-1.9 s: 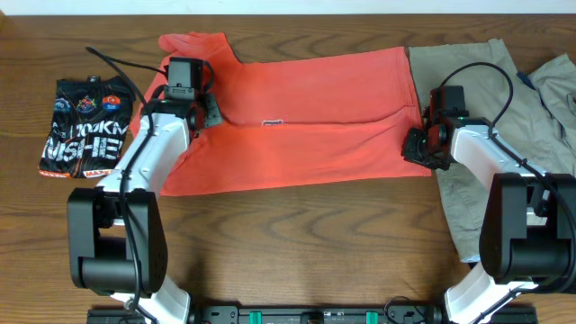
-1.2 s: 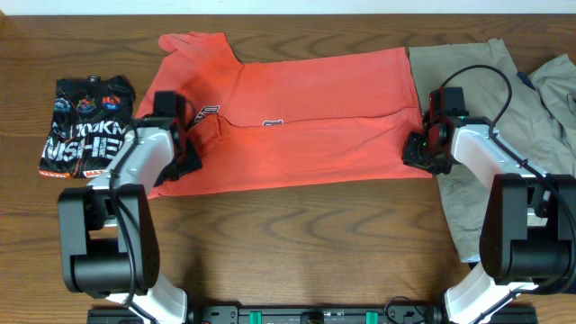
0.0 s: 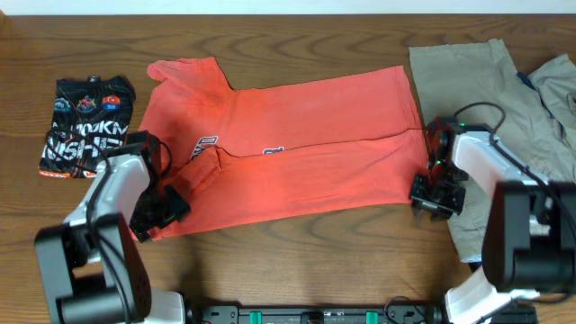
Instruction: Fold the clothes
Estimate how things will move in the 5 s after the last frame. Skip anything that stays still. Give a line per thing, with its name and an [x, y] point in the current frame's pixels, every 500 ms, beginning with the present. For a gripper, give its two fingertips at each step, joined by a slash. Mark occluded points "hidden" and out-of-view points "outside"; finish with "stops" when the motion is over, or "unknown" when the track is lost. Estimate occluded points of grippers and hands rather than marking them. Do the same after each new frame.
robot's left gripper: [151, 236]/[177, 220] [152, 199]/[181, 180] [157, 198]/[186, 179] [157, 198]/[187, 179] [158, 199]/[187, 180] [158, 199]/[187, 180] [158, 199]/[187, 180] [157, 198]/[187, 179] [157, 198]/[187, 180] [157, 198]/[187, 180] [154, 132]/[186, 118]
robot's right gripper: [418, 214]/[431, 219] [427, 151]/[436, 153] [455, 146]/[456, 146] [496, 145]/[503, 151] [435, 114]/[441, 114] [442, 111]/[448, 112] [460, 116]/[478, 124] [426, 167]/[446, 178] [427, 193]/[427, 193] [442, 224]/[443, 224] [434, 159]/[464, 173]

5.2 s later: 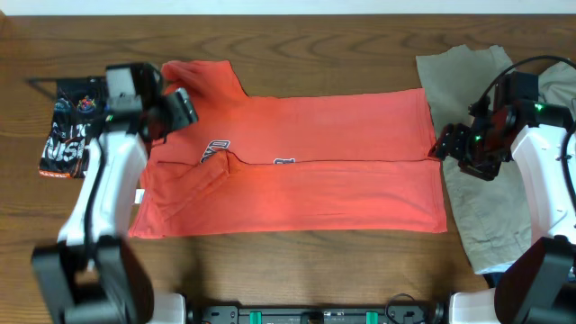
red t-shirt: [286, 158] [286, 158] [286, 158] [286, 158] [287, 160] [288, 163] [289, 164] [289, 164] [289, 174] [288, 186] [286, 195]
robot's left gripper: [163, 110]/[193, 98] [163, 69]/[190, 58] [151, 75]/[172, 62] [177, 65]/[178, 65] [183, 69]/[184, 69] [190, 107]/[191, 107] [190, 110]/[191, 109] [191, 113]/[192, 113] [178, 122]/[179, 122] [162, 156]/[163, 155] [139, 175]/[140, 175]
robot's right gripper: [429, 153]/[458, 167] [423, 156]/[451, 169] [424, 155]/[451, 167] [425, 149]/[451, 160] [417, 109]/[444, 118] [404, 101]/[428, 110] [406, 88]/[425, 95] [416, 95]/[416, 95] [419, 124]/[419, 124] [430, 159]/[430, 159] [434, 179]/[435, 180]

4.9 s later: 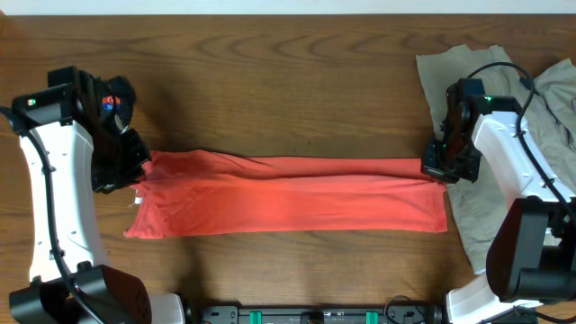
robot's left gripper: [141, 176]/[142, 176] [127, 177]/[129, 177] [128, 184]/[129, 183] [130, 175]/[131, 175] [162, 155]/[163, 155] [175, 173]/[176, 172] [213, 175]/[214, 174] [219, 198]/[238, 195] [213, 196]/[236, 192] [182, 164]/[211, 158] [229, 178]/[259, 176]
robot's right gripper: [434, 180]/[434, 180] [438, 179]/[438, 179] [434, 181]/[444, 184] [420, 172]/[430, 174] [408, 185]/[418, 188] stops

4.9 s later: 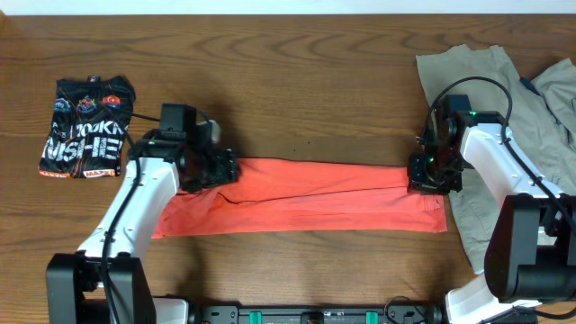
robot's left gripper: [217, 176]/[244, 171] [246, 168]/[275, 174] [186, 167]/[221, 157] [165, 195]/[197, 178] [153, 172]/[188, 152] [153, 182]/[181, 165] [150, 187]/[177, 166] [139, 174]/[169, 150] [140, 178]/[170, 155] [142, 187]/[174, 165] [142, 189]/[174, 166]
robot's right gripper: [409, 190]/[419, 192] [409, 190]/[419, 192] [409, 190]/[419, 192] [417, 194]/[436, 197] [417, 195]/[440, 198] [418, 199]/[440, 202] [416, 198]/[442, 202] stops

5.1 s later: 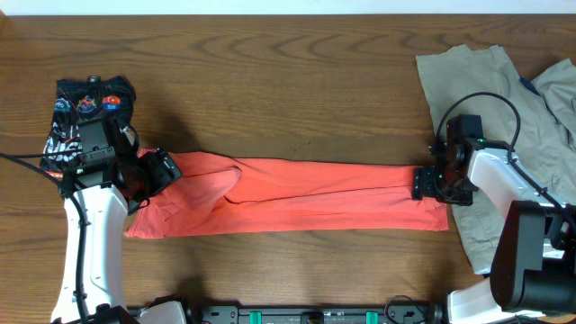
red t-shirt: [285, 196] [293, 196] [298, 196] [279, 195] [271, 195] stops
robot's left gripper: [142, 189]/[174, 166] [143, 189]/[174, 167] [143, 190]/[175, 167] [143, 192]/[175, 169] [143, 192]/[175, 169] [143, 192]/[175, 169] [142, 193]/[176, 169] [141, 203]/[179, 180] [151, 216]/[188, 197] [159, 209]/[181, 198] [171, 200]/[194, 188]
robot's right gripper: [414, 195]/[445, 199] [424, 201]/[424, 201] [446, 177]/[446, 177] [374, 180]/[374, 180] [347, 187]/[347, 187] [305, 190]/[330, 183] [320, 189]/[344, 182] stops

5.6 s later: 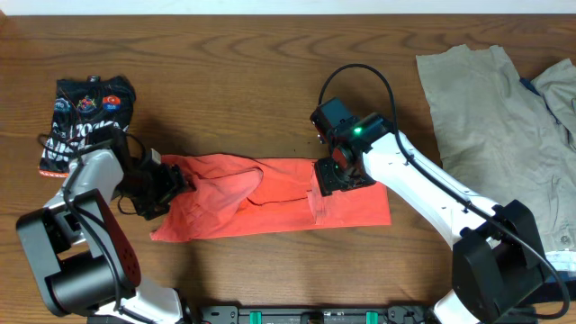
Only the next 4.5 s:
red t-shirt: [269, 195] [269, 195] [269, 195] [271, 195] [275, 195] [281, 194] [286, 193] [291, 191] [296, 190] [300, 189]
robot's left gripper: [169, 205]/[192, 188] [167, 199]/[190, 182] [170, 193]/[192, 179] [184, 190]/[187, 189] [157, 186]/[158, 185] [197, 174]/[199, 174] [271, 175]/[273, 174] [305, 175]/[307, 175] [319, 176]/[343, 175] [271, 151]/[299, 146]
robot's right gripper: [324, 188]/[351, 182] [324, 188]/[352, 182] [330, 195]/[357, 189] [334, 200]/[360, 194] [372, 183]/[398, 183] [397, 176]/[425, 178] [397, 178]/[425, 180] [398, 179]/[426, 181] [397, 179]/[426, 181] [366, 173]/[393, 173]

